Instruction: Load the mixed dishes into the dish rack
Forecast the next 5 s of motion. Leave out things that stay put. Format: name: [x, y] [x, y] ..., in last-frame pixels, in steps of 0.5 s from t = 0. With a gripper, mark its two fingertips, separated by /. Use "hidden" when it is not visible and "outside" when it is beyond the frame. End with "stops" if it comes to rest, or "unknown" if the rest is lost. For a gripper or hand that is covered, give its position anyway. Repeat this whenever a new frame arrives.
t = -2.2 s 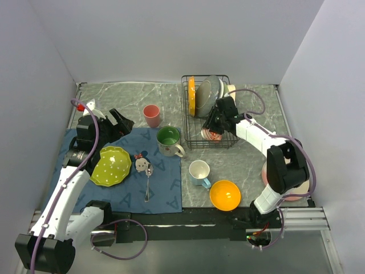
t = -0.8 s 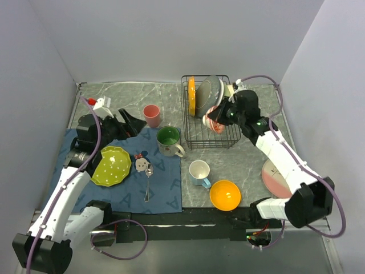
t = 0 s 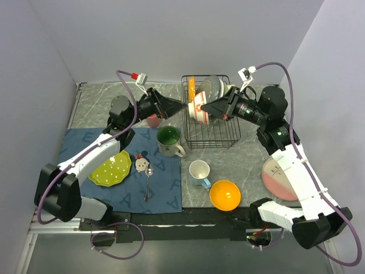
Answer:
white bowl with red pattern: [199, 108] [199, 106] [200, 106] [200, 106] [200, 107] [201, 110] [202, 113] [202, 119] [201, 121] stops
robot's left gripper: [181, 102]/[187, 104] [190, 102]/[191, 110] [192, 104]/[192, 110] [192, 104]/[193, 109] [192, 108]/[193, 110] [191, 112]/[194, 114] [190, 113]/[195, 113] [192, 118]/[197, 118] [191, 117]/[197, 116] [190, 119]/[196, 119] [189, 119]/[195, 118]
robot's right gripper: [202, 106]/[202, 106] [203, 104]/[203, 104] [204, 103]/[204, 103] [203, 104]/[203, 104] [203, 106]/[203, 106] [200, 109]/[203, 109] [199, 109]/[205, 110] [200, 113]/[205, 116] [201, 115]/[206, 118] [202, 120]/[207, 123] [203, 121]/[208, 124]

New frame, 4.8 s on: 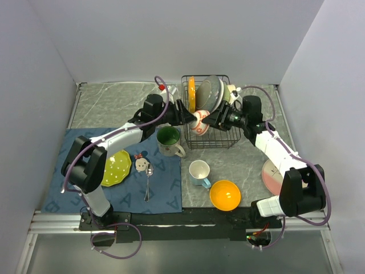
robot's left gripper: [189, 119]/[196, 118] [187, 119]/[194, 118] [190, 117]/[198, 118] [190, 122]/[200, 123] [192, 122]/[201, 123] [191, 121]/[201, 122] [188, 119]/[205, 121] [187, 117]/[203, 119] [168, 110]/[187, 109] [137, 120]/[156, 115] [139, 122]/[153, 115]
robot's right gripper: [202, 120]/[207, 123] [208, 122]/[214, 126] [217, 120]/[224, 123] [223, 119]/[231, 122] [225, 119]/[232, 123] [225, 119]/[233, 123] [225, 119]/[233, 123] [226, 119]/[233, 122] [221, 119]/[235, 125] [217, 121]/[231, 126] [216, 123]/[230, 127]

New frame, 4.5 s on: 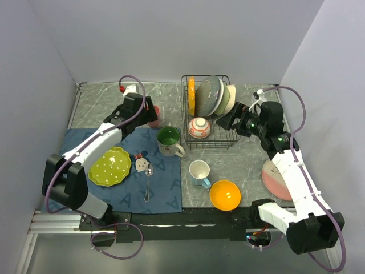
orange bowl: [225, 195] [225, 195] [225, 195] [225, 195] [224, 195] [223, 193] [223, 196] [220, 201] [219, 204] [217, 201] [217, 193]
robot's left gripper: [137, 120]/[155, 114] [139, 121]/[153, 115] [136, 115]/[153, 107] [131, 108]/[148, 100] [131, 109]/[148, 101] [132, 109]/[149, 101] stops
robot's right gripper: [217, 121]/[231, 126] [216, 123]/[230, 127] [217, 127]/[231, 131] [227, 167]/[239, 172] [226, 179]/[235, 183] [226, 181]/[232, 184] [222, 181]/[233, 185] [221, 187]/[229, 189] [219, 191]/[230, 194] [225, 197]/[228, 198] [232, 192]/[232, 192]

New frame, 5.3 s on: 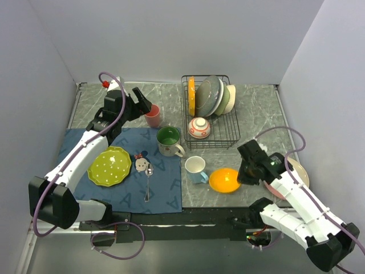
orange bowl: [225, 180] [229, 155] [221, 138] [217, 129] [213, 127] [215, 130] [217, 131] [216, 133] hidden [205, 111] [216, 121]
light blue mug: [196, 170] [206, 181] [226, 183] [226, 185] stops
robot's left gripper: [134, 111]/[151, 104] [133, 110]/[150, 102] [135, 110]/[151, 103] [140, 110]/[156, 105] [178, 117]/[194, 125] [215, 129]/[223, 147] [219, 132]/[226, 151] [220, 145]/[221, 147] [216, 140]/[216, 141] [213, 117]/[214, 118] [226, 117]/[226, 117]
robot's right gripper: [240, 181]/[240, 181] [246, 157]/[246, 157] [237, 139]/[237, 139] [233, 130]/[233, 130] [225, 130]/[225, 130] [226, 133]/[226, 133] [228, 134]/[228, 134] [227, 133]/[227, 133] [224, 125]/[239, 132] [234, 118]/[251, 128] [239, 117]/[255, 127]

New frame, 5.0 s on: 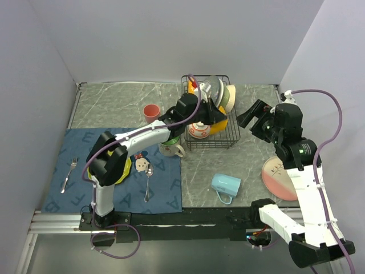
orange bowl: [216, 120] [219, 124] [222, 127] [222, 128] [219, 130] [216, 131] [215, 131] [215, 131] [215, 131] [214, 130] [212, 129]
robot's left gripper: [226, 117]/[226, 117] [229, 119]/[229, 119] [228, 122]/[229, 122] [228, 124]/[229, 124] [220, 129]/[224, 127] [210, 130]/[221, 126] [204, 128]/[218, 123] [204, 127]/[217, 124] [205, 127]/[212, 125] [204, 127]/[206, 127] [203, 130]/[203, 130]
robot's right gripper: [239, 117]/[255, 127] [241, 119]/[257, 128] [242, 119]/[258, 129] [244, 119]/[260, 129] [243, 120]/[259, 130] [242, 121]/[259, 130] [242, 121]/[258, 130] [242, 121]/[258, 131] [233, 122]/[248, 131] [219, 124]/[233, 132] [213, 124]/[227, 132]

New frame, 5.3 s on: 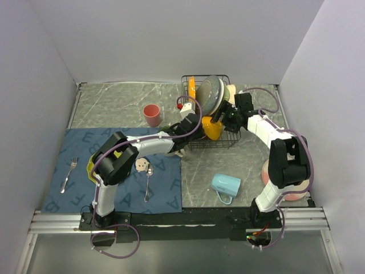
robot's left gripper: [203, 130]/[203, 130] [203, 130]/[203, 130] [202, 131]/[202, 131] [202, 131]/[202, 131] [206, 131]/[206, 131] [203, 132]/[203, 132] [202, 129]/[203, 129] [200, 129]/[204, 128] [199, 129]/[210, 128] [202, 127]/[211, 126] [204, 124]/[205, 124]
robot's right gripper: [211, 121]/[225, 128] [212, 120]/[222, 126] [215, 120]/[215, 120] [216, 120]/[216, 120] [219, 122]/[219, 122] [228, 123]/[228, 123] [225, 125]/[226, 125] [224, 127]/[226, 127] stops

